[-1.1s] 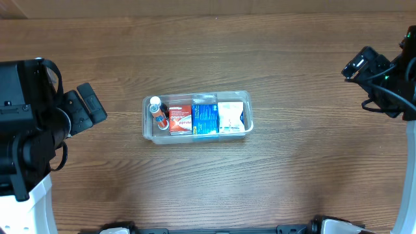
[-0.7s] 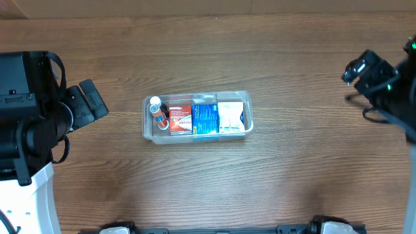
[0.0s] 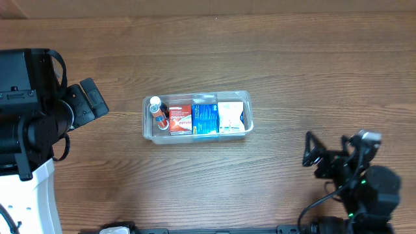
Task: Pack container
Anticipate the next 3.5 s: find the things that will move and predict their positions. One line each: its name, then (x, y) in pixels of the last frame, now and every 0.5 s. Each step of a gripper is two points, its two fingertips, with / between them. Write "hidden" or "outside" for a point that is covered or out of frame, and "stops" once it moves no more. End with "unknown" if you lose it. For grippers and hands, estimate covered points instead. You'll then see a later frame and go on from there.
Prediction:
robot's left gripper: (53, 119)/(96, 98) (53, 119)/(96, 98) (53, 119)/(96, 98) (54, 124)/(97, 102) (96, 127)/(132, 118) (119, 144)/(150, 142) (125, 151)/(156, 151) (121, 149)/(153, 149)
robot's right gripper: (307, 134)/(340, 138) (290, 153)/(319, 155) stops

